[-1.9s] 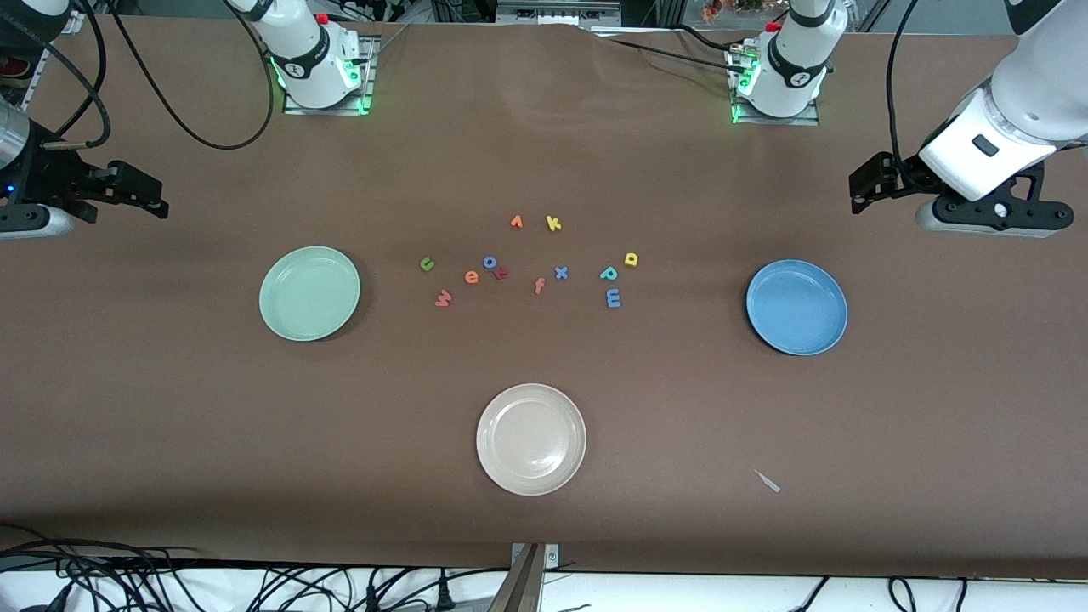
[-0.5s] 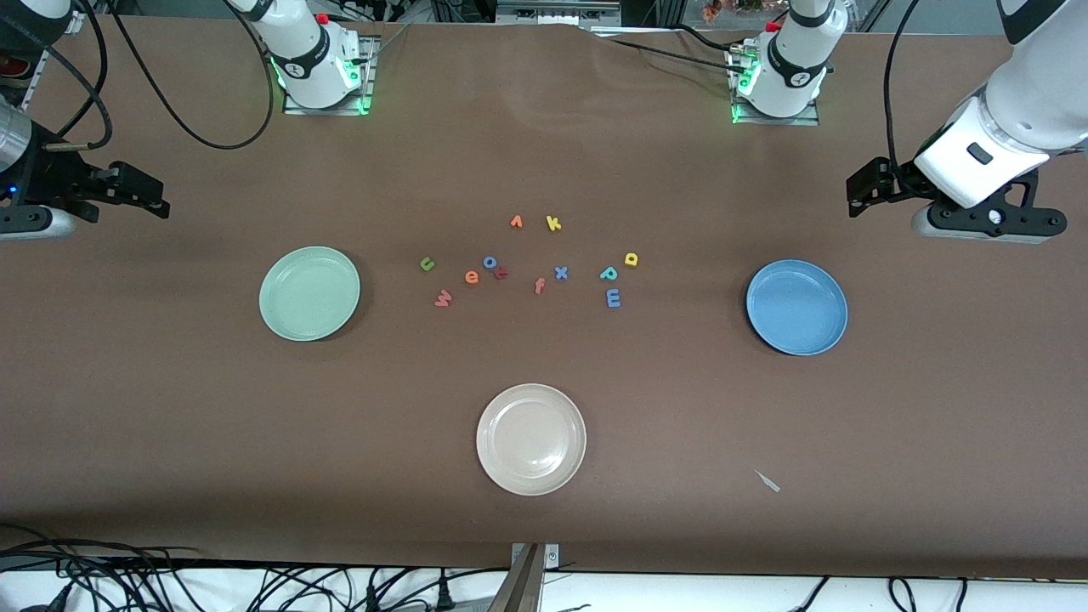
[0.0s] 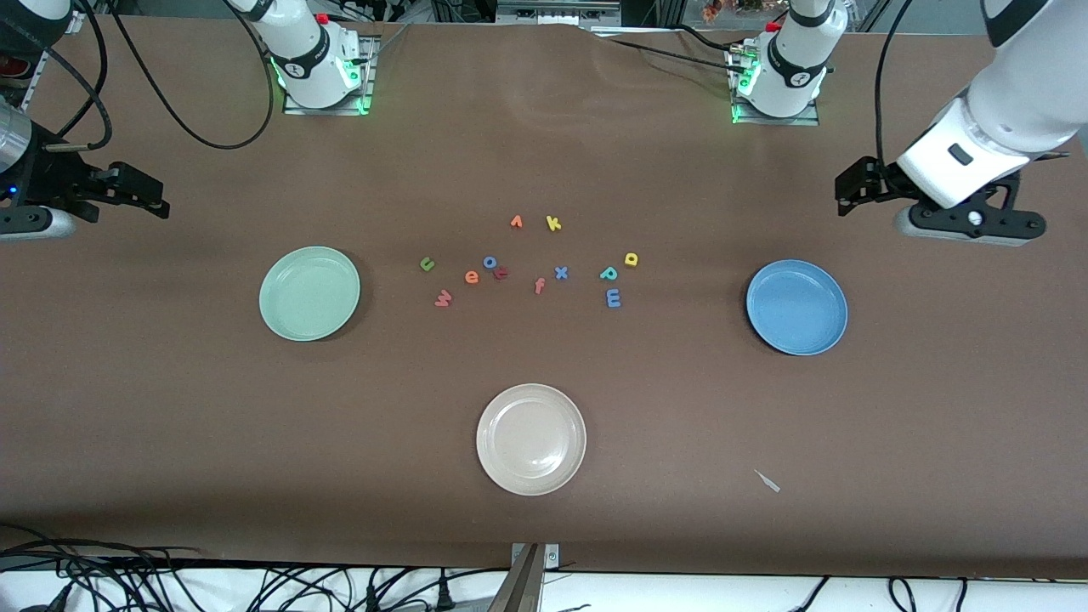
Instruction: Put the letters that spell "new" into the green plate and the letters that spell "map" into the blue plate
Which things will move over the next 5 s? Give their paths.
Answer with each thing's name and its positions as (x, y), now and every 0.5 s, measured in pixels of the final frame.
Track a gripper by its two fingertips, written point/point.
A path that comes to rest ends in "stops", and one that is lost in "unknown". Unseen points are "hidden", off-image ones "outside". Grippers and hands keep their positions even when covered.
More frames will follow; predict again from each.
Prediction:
robot's left gripper: (843, 208)/(911, 216) (742, 242)/(798, 256) (666, 297)/(711, 311) (600, 288)/(644, 293) (603, 294)/(638, 297) (604, 294)/(632, 296) (609, 294)/(621, 295) (626, 301)/(638, 301) (732, 296)/(746, 299) (782, 288)/(795, 291) (748, 276)/(788, 289)
robot's right gripper: (100, 216)/(165, 213) (100, 215)/(164, 212) (97, 216)/(162, 212) (90, 216)/(155, 213) (85, 212)/(152, 208) (183, 242)/(246, 234) (308, 274)/(363, 276) (365, 266)/(410, 276) (398, 255)/(436, 274) (406, 250)/(442, 270) (405, 246)/(440, 265)

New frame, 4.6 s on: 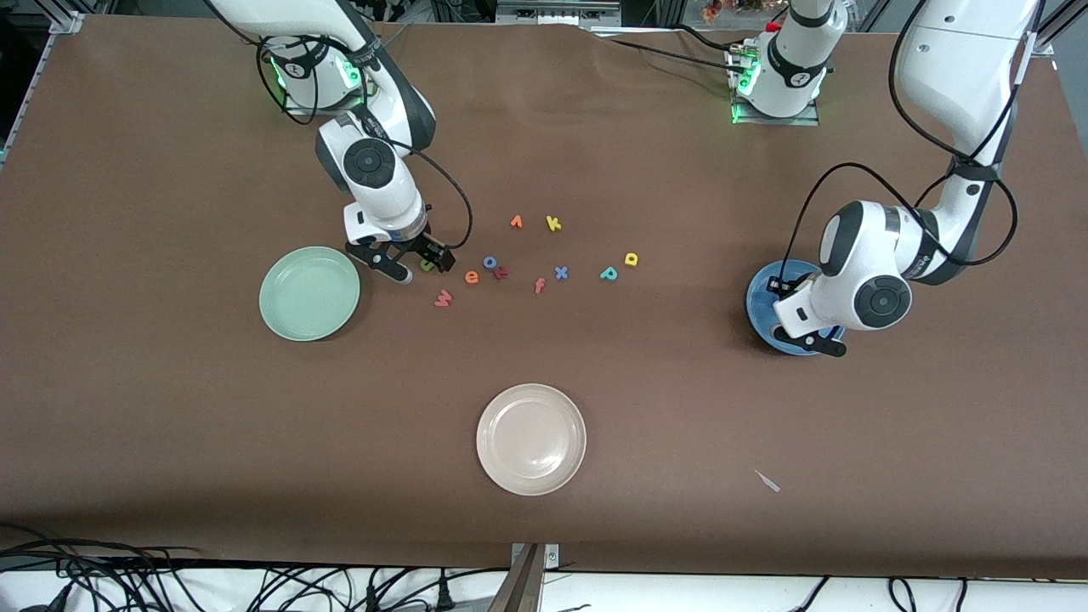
teal letter p: (609, 272) (609, 272) hidden hidden hidden hidden hidden hidden hidden hidden (799, 301)
green letter n: (427, 264) (427, 264) (427, 264) (404, 268) (362, 274) hidden hidden (332, 284) stops
red letter w: (442, 299) (442, 299) (442, 299) (442, 299) (442, 299) (442, 299) (442, 299) (442, 299) (442, 299) (441, 299) (415, 302)
robot's left gripper: (777, 288)/(795, 293) (723, 267)/(768, 282) (642, 263)/(681, 287) (590, 259)/(626, 283) (600, 264)/(629, 282) (599, 266)/(622, 279) (612, 276)/(624, 283) (708, 297)/(721, 304) (797, 297)/(810, 304) (779, 285)/(807, 302) (706, 266)/(747, 286)
robot's right gripper: (405, 248)/(440, 269) (406, 247)/(440, 266) (415, 255)/(437, 266) (418, 261)/(428, 266) (350, 269)/(361, 273) (314, 274)/(328, 277) (335, 266)/(363, 275) (395, 276)/(423, 286) (428, 290)/(455, 302) (435, 294)/(455, 302) (432, 298)/(443, 302)

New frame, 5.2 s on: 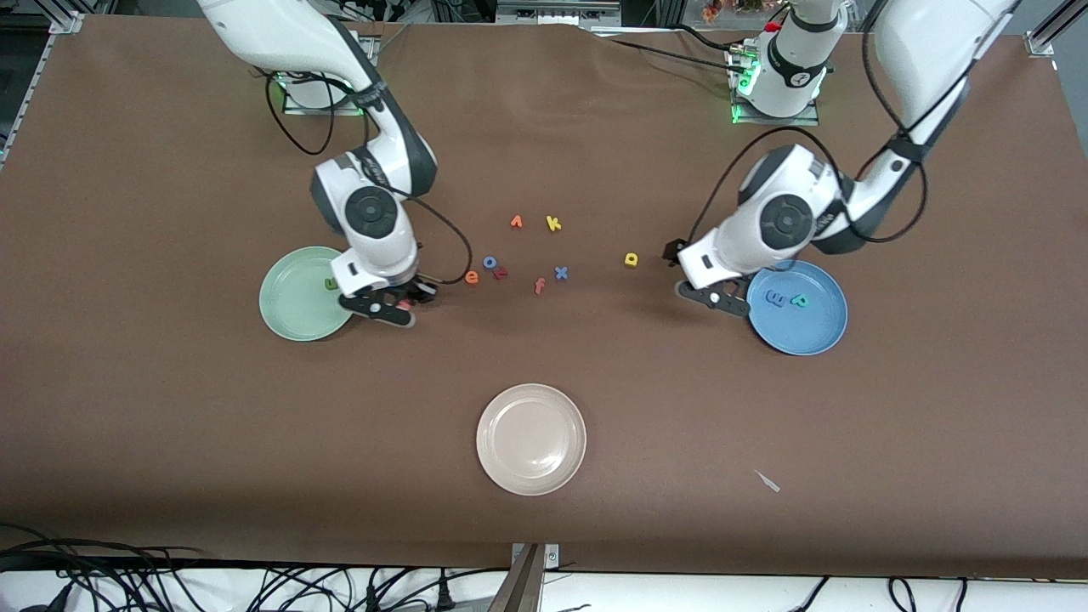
red letter w: (405, 303) (361, 299) (317, 295) (291, 292) (291, 292) (291, 292) (291, 292) (291, 292) hidden hidden hidden
orange letter e: (471, 277) (471, 277) (471, 277) (471, 277) (471, 277) (471, 277) (471, 277) (471, 277) hidden hidden (312, 299)
robot's left gripper: (672, 261)/(713, 276) (616, 242)/(658, 249) (615, 250)/(656, 257) (615, 252)/(643, 257) (622, 256)/(643, 260) (628, 259)/(639, 262) (669, 284)/(681, 287) (753, 299)/(765, 303) (789, 304)/(800, 309) (774, 309)/(811, 327) (773, 283)/(822, 311)
robot's right gripper: (398, 298)/(411, 302) (331, 289)/(345, 291) (281, 283)/(308, 285) (350, 272)/(382, 278) (423, 256)/(451, 268) (454, 260)/(481, 274) (458, 266)/(483, 280) (464, 273)/(479, 281) (457, 279)/(469, 285) (395, 286)/(409, 292) (297, 292)/(313, 294)

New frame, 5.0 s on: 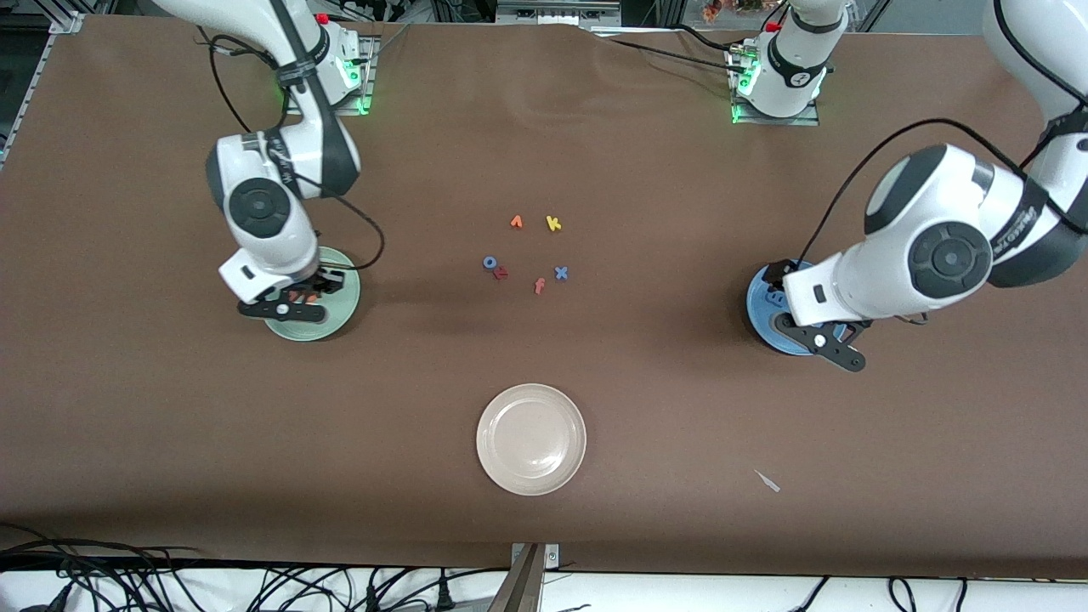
robot's left gripper: (773, 284)/(822, 312) (807, 272)/(867, 291) (856, 231)/(924, 244) (855, 222)/(921, 233) (854, 222)/(919, 232) stops
robot's right gripper: (299, 292)/(315, 293) (285, 288)/(307, 290) (276, 285)/(312, 289) (228, 267)/(273, 267) (192, 256)/(253, 253) (156, 228)/(219, 223) (152, 214)/(213, 210) (109, 215)/(173, 213) (98, 216)/(164, 214) stops

